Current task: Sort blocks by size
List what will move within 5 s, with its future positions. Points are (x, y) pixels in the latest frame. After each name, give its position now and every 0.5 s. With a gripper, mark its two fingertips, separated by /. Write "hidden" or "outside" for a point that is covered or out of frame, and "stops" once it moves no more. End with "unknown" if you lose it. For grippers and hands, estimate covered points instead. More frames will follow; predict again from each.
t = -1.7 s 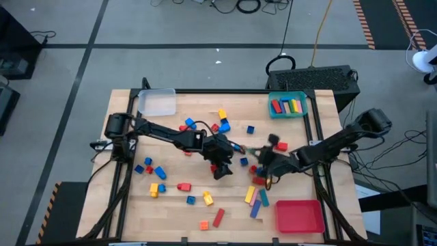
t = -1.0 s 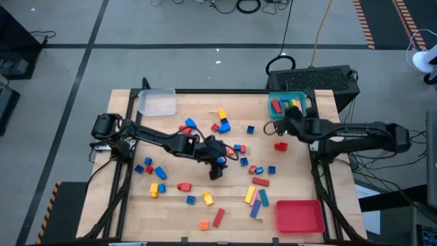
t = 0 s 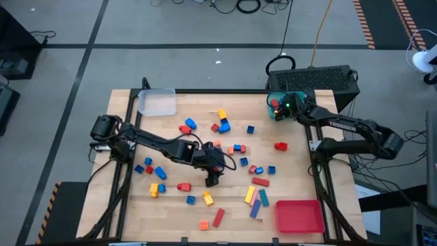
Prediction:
long red block: (218, 218) (218, 218) (218, 218) (218, 218) (218, 218) (218, 218) hidden hidden (235, 193) (249, 167) hidden
robot's left gripper: (221, 161)/(223, 174) (217, 172)/(219, 184) (215, 191)/(206, 202) (223, 201)/(212, 204) (226, 213)/(214, 212) (223, 214)/(211, 212) (220, 215)/(212, 214) (222, 210)/(217, 211) (233, 187)/(229, 190) (245, 155)/(243, 159) (250, 133)/(249, 138)
robot's right gripper: (285, 105)/(288, 104) (271, 109)/(277, 107) (260, 128)/(263, 124) (259, 134)/(262, 129) (261, 135)/(263, 129) (263, 137)/(265, 132) (263, 136)/(266, 132) (263, 135)/(266, 130) (263, 136)/(266, 132) (259, 145)/(262, 141) (255, 141)/(258, 137)

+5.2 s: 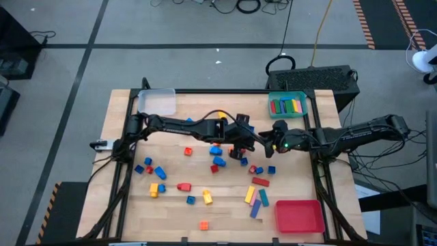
long red block: hidden (253, 135) (258, 125) (261, 127) (264, 124) (278, 115) hidden hidden hidden hidden (299, 105)
robot's left gripper: (252, 131)/(251, 136) (253, 127)/(252, 132) (253, 120)/(253, 125) (257, 123)/(256, 128) (256, 124)/(256, 130) (246, 127)/(245, 138) (242, 125)/(242, 136) (227, 107)/(228, 119) (212, 114)/(215, 125) (231, 141)/(231, 152) (249, 160)/(247, 172)
robot's right gripper: (255, 139)/(258, 136) (256, 136)/(259, 133) (264, 133)/(269, 129) (261, 130)/(265, 127) (261, 129)/(262, 128) (278, 116)/(279, 116) (294, 109)/(295, 109) (295, 108)/(296, 107) (296, 103)/(302, 101) (281, 110)/(287, 107) (273, 123)/(277, 120)

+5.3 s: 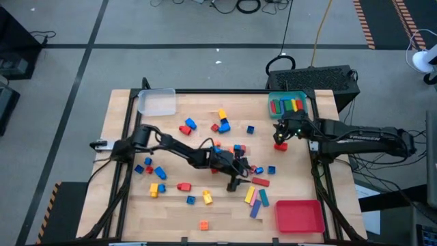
long yellow block: (250, 194) (250, 194) (249, 193) (249, 192) (249, 192) (250, 192) (250, 191) hidden hidden hidden (240, 194)
small red cube: (253, 169) (253, 169) (253, 163) (253, 158) stops
robot's right gripper: (273, 125)/(277, 121) (271, 128)/(275, 124) (268, 134)/(272, 131) (267, 135)/(271, 132) (266, 135)/(270, 132) (265, 135)/(269, 131) (265, 138)/(268, 134) stops

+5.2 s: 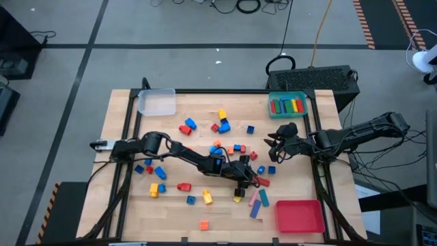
long red block: (261, 182) (261, 180) (260, 169) (259, 161) (259, 157) (259, 153) (263, 144) (283, 117) hidden hidden hidden
small blue cube: (261, 170) (261, 170) (260, 164) hidden hidden hidden (260, 161) stops
robot's left gripper: (257, 175)/(256, 183) (257, 176)/(257, 181) (252, 163)/(251, 168) (254, 156)/(253, 161) (254, 155)/(254, 161) (254, 155)/(254, 161) (247, 140)/(248, 155) (247, 145)/(249, 161) (246, 147)/(248, 163) (246, 147)/(248, 163) (240, 149)/(241, 165)
robot's right gripper: (264, 140)/(267, 136) (264, 140)/(267, 136) (264, 150)/(266, 145) (257, 165)/(257, 157) (256, 162)/(256, 154) (256, 161)/(256, 156) (259, 145)/(261, 142) (282, 114)/(286, 113) (293, 102)/(297, 102) (295, 101)/(299, 101) (291, 100)/(299, 99)

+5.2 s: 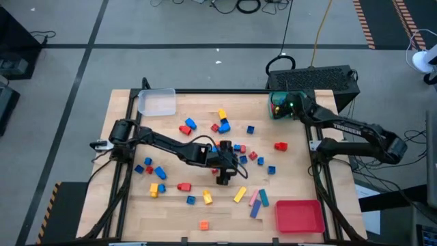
long yellow block: (240, 194) (240, 194) (240, 194) (240, 194) (240, 194) (242, 193) (242, 191) hidden (245, 177) (249, 160) (250, 145)
robot's left gripper: (238, 155)/(237, 171) (235, 162)/(238, 177) (236, 173)/(242, 188) (242, 184)/(249, 199) (237, 184)/(245, 197) (240, 188)/(243, 193) (243, 186)/(244, 191) (241, 178)/(242, 183) (246, 174)/(247, 179) (251, 159)/(250, 163) (252, 146)/(251, 149)
robot's right gripper: (279, 106)/(285, 104) (267, 121)/(272, 118) (263, 129)/(268, 126) (262, 137)/(266, 133) (261, 139)/(265, 135) (261, 139)/(265, 135) (260, 148)/(263, 143) (261, 154)/(263, 149) (263, 165)/(264, 160) (257, 171)/(258, 165) (252, 149)/(255, 140)

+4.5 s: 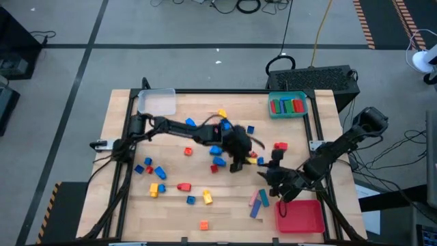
long yellow block: (249, 160) (250, 145) (249, 139) (257, 129) (289, 108) hidden hidden hidden hidden hidden hidden
robot's left gripper: (251, 159)/(250, 163) (252, 146)/(251, 149) (249, 140)/(248, 143) (247, 126)/(246, 133) (245, 118)/(245, 126) (248, 122)/(247, 130) (248, 128)/(247, 137) (249, 137)/(247, 147) (252, 161)/(247, 172) (257, 177)/(253, 190) (251, 178)/(257, 190)
robot's right gripper: (257, 171)/(258, 165) (252, 149)/(255, 140) (250, 143)/(250, 140) (254, 132)/(255, 131) (292, 111)/(294, 110) (293, 105)/(295, 104) (294, 106)/(297, 105) (290, 105)/(297, 103) (276, 116)/(282, 113) (269, 131)/(274, 127) (268, 139)/(273, 134)

